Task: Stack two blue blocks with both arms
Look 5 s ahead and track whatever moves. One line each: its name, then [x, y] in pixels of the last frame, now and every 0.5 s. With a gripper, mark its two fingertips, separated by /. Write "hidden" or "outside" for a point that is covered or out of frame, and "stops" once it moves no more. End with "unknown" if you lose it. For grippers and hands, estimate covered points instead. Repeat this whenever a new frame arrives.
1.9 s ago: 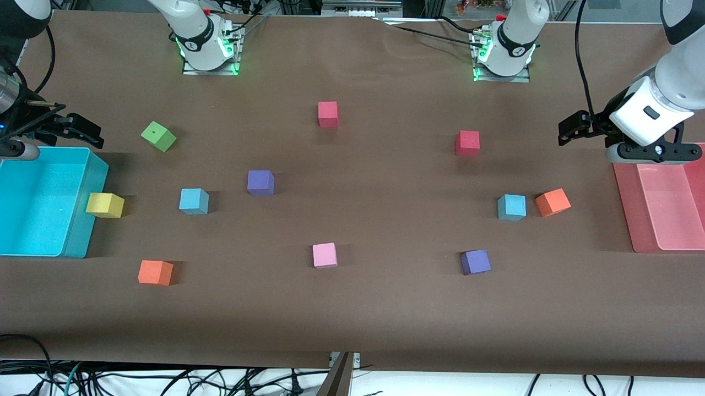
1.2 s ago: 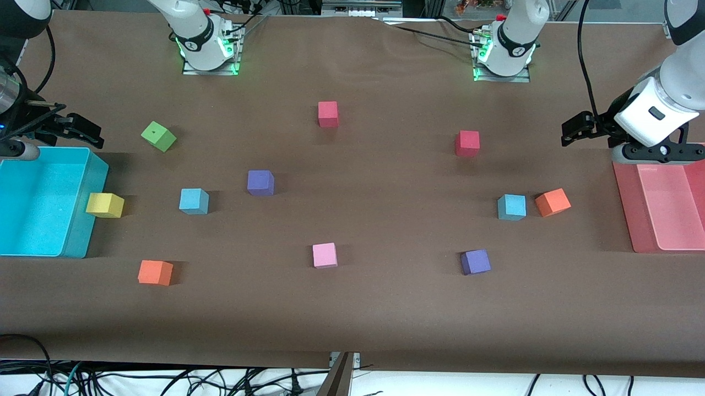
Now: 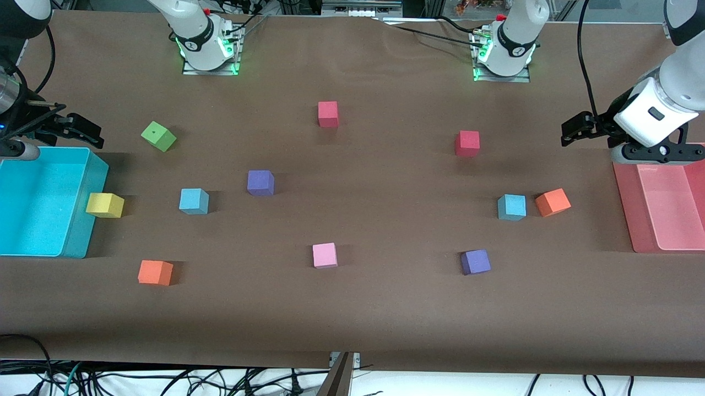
light blue block: [194, 201] [194, 201] [194, 201] [194, 201] [194, 201] [194, 201] [194, 201] [194, 201] [194, 201] [203, 204] [219, 207]
robot's right gripper: [57, 142]/[100, 145] [57, 142]/[100, 145] [57, 142]/[100, 145] [57, 143]/[100, 145] [75, 154]/[116, 153] [140, 189]/[175, 187] [167, 200]/[198, 200] [173, 197]/[202, 198] [176, 197]/[205, 198] [181, 197]/[202, 198] [188, 205]/[205, 205]

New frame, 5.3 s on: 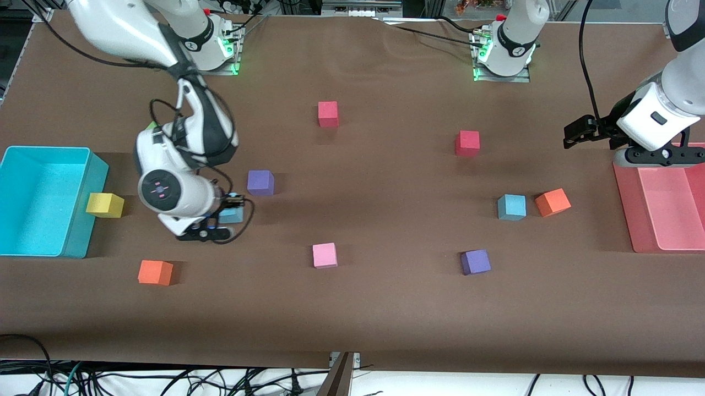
light blue block: [229, 210] [308, 197] [356, 189] [370, 185] [375, 183] stops
robot's left gripper: [566, 144]/[608, 145] [569, 145]/[611, 145] [568, 151]/[610, 151] [566, 155]/[606, 154] [564, 155]/[604, 155] [563, 158]/[603, 157] [565, 159]/[605, 158] [561, 164]/[600, 163] [543, 179]/[580, 177] [522, 212]/[554, 211] [508, 218]/[538, 217]
robot's right gripper: [222, 203]/[239, 203] [299, 185]/[316, 184] [350, 180]/[366, 179] [362, 175]/[377, 174] [365, 178]/[380, 177] [365, 177]/[389, 176] [364, 179]/[392, 178] [359, 182]/[389, 179] [341, 190]/[371, 181] [340, 187]/[367, 172] [345, 181]/[367, 162]

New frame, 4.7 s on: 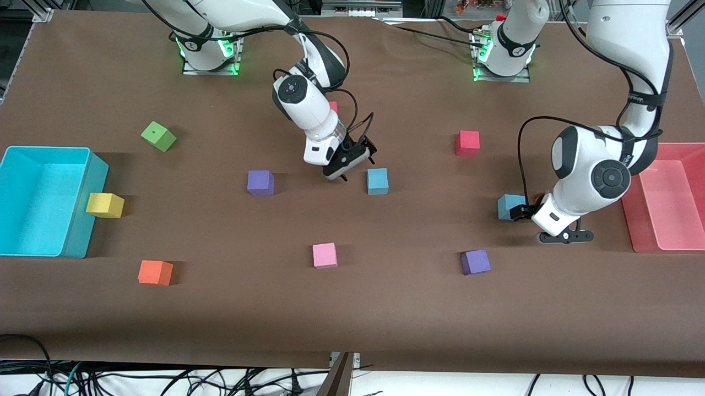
light blue block: [512, 207] [512, 207] [512, 207] [508, 206] [483, 197] [431, 178] [408, 176] [386, 174] [377, 174] stops
robot's left gripper: [515, 218]/[546, 217] [503, 215]/[532, 214] [496, 209]/[525, 209] [501, 210]/[519, 210] [485, 200]/[503, 200] [412, 173]/[430, 171] [381, 169]/[398, 166] [370, 172]/[387, 168] stops
robot's right gripper: [346, 179]/[371, 164] [333, 187]/[352, 166] [331, 194]/[343, 167] [341, 193]/[350, 165] [350, 187]/[357, 159] [355, 182]/[361, 155] stops

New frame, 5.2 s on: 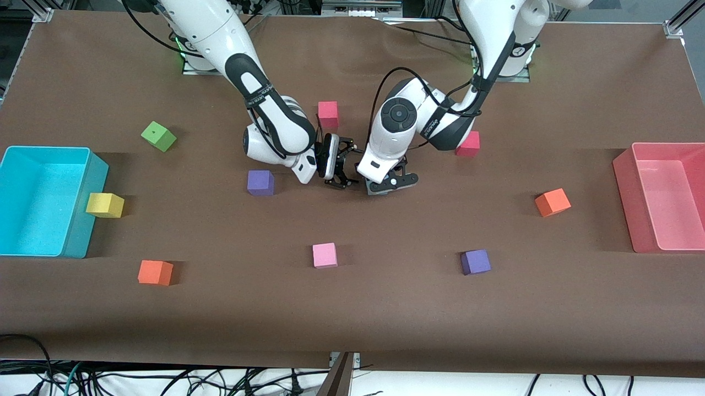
robot's left gripper: [368, 176]/[384, 173] [362, 177]/[390, 171] [364, 182]/[393, 175] [397, 187]/[427, 176] [480, 167]/[516, 162] [556, 158]/[594, 161] [564, 156]/[605, 160] [558, 152]/[600, 157] stops
robot's right gripper: [357, 181]/[361, 153] [357, 181]/[361, 153] [357, 181]/[361, 153] [357, 181]/[361, 154] [356, 181]/[361, 154] [353, 183]/[358, 156] [329, 184]/[337, 155] [290, 188]/[306, 160] [247, 188]/[266, 163] [148, 173]/[177, 156] [81, 152]/[123, 155]

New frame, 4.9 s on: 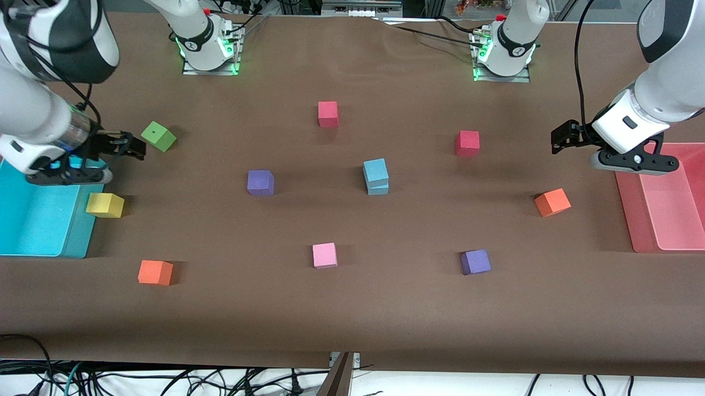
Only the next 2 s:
robot's right gripper: [96, 156]/[138, 156] [34, 136]/[75, 143] [37, 137]/[80, 141] [38, 142]/[81, 145] [43, 145]/[85, 148]

